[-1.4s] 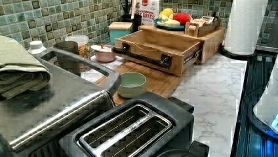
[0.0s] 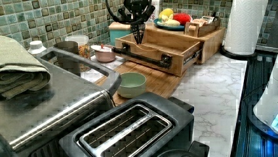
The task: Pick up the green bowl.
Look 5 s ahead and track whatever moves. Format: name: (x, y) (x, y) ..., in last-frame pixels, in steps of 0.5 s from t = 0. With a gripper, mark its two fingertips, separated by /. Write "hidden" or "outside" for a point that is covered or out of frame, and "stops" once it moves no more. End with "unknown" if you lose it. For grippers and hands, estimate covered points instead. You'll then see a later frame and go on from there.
green bowl: (131, 85) (131, 85) (131, 85) (131, 85) (131, 85) (131, 85) (131, 85) (131, 85) (131, 85) (128, 85) (125, 85)
black robot gripper: (138, 44)/(140, 44) (127, 48)/(138, 48) (118, 50)/(146, 49) (121, 64)/(148, 62) (124, 69)/(150, 68) (126, 76)/(152, 75) (129, 84)/(155, 84) (130, 86)/(156, 86) (131, 88)/(157, 88) (134, 88)/(147, 89) (136, 87)/(139, 88)

